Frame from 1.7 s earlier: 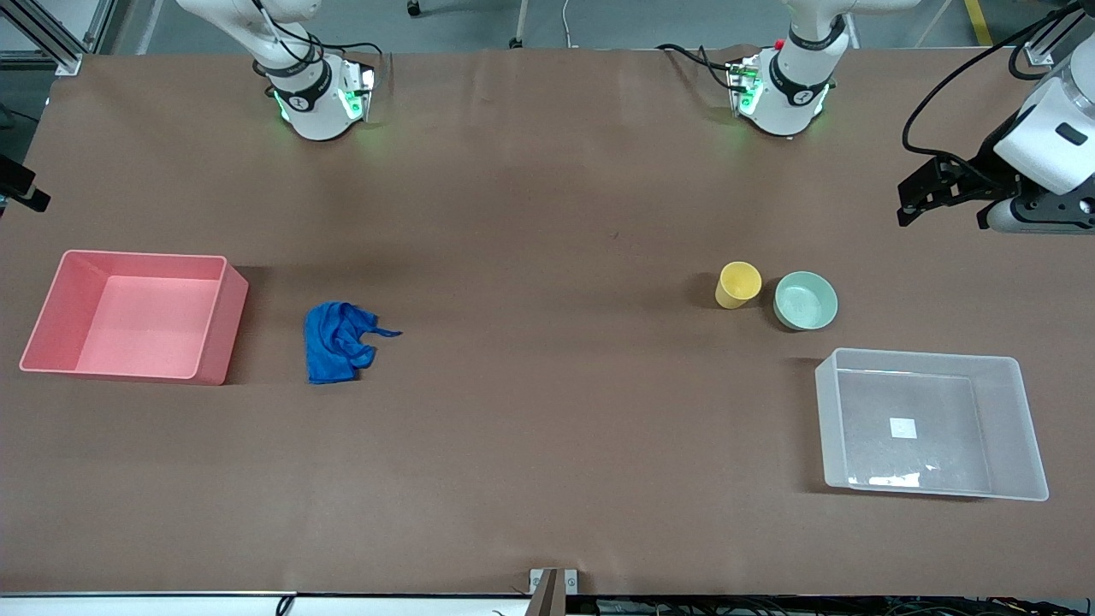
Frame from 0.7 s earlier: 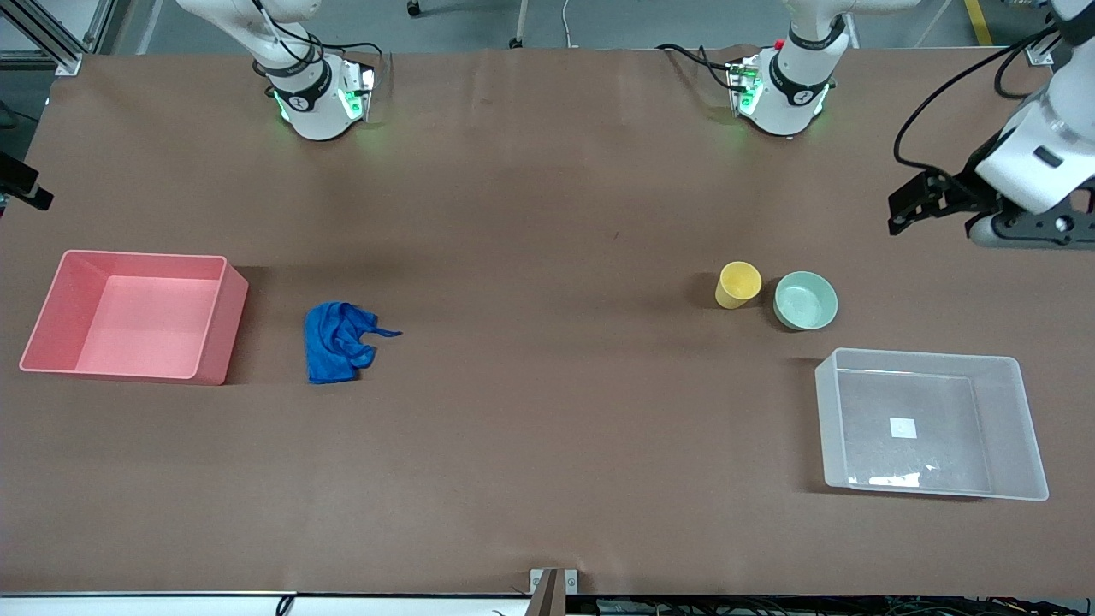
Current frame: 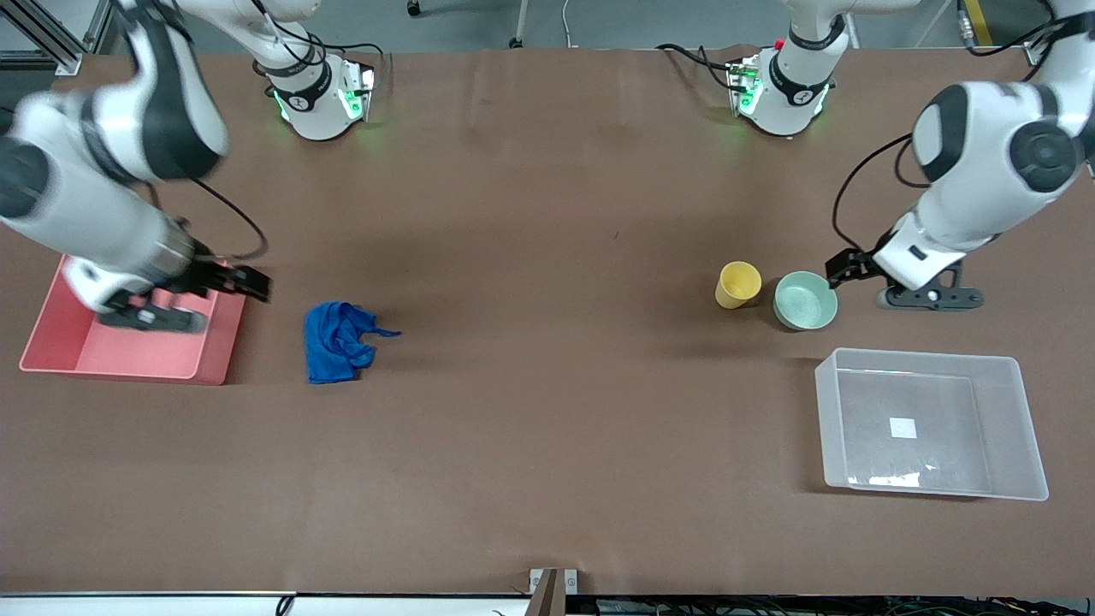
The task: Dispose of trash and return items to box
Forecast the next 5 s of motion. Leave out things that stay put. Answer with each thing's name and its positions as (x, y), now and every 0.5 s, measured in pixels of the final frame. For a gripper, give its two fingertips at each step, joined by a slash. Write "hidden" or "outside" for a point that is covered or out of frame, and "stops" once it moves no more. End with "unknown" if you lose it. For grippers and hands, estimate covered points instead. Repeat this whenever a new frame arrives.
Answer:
blue cloth: (340, 341) (340, 341) (340, 341) (342, 344) (317, 332) (230, 294) (130, 292) (175, 312) (185, 320) stops
mint green bowl: (806, 301) (806, 301) (806, 301) (809, 296) (835, 296) (889, 332) (906, 402) (884, 403) stops
robot's left gripper: (833, 285)/(886, 287) (812, 292)/(857, 292) (812, 304)/(847, 304) (826, 308)/(830, 307) (848, 281)/(850, 281) (915, 339)/(917, 339) (933, 409)/(935, 409) (902, 406)/(904, 406) (915, 420)/(944, 422) (919, 364)/(975, 371) (826, 276)/(879, 283)
robot's right gripper: (211, 293)/(266, 296) (289, 334)/(334, 335) (308, 337)/(350, 336) (325, 343)/(343, 343) (329, 336)/(335, 337) (203, 284)/(211, 285) (107, 289)/(114, 290) (163, 312)/(169, 312) (154, 313)/(183, 311) (72, 294)/(126, 301) outside/(56, 226)

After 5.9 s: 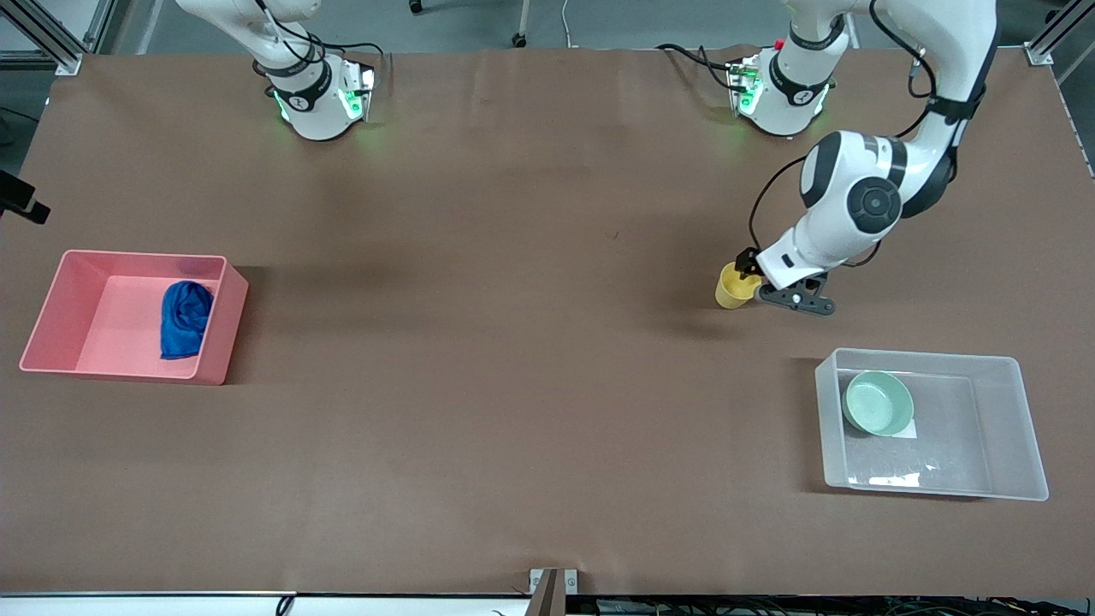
yellow cup: (737, 284) (737, 284) (755, 288) (836, 324) (898, 385) (896, 393) stops
robot's left gripper: (744, 276)/(784, 286) (745, 282)/(764, 287) (763, 286)/(764, 287) (863, 328)/(865, 328) (920, 389)/(922, 389) (914, 395)/(916, 396) (901, 397)/(927, 399) (908, 406)/(967, 413) (881, 317)/(947, 324) (879, 240)/(951, 245) (914, 233)/(986, 238)

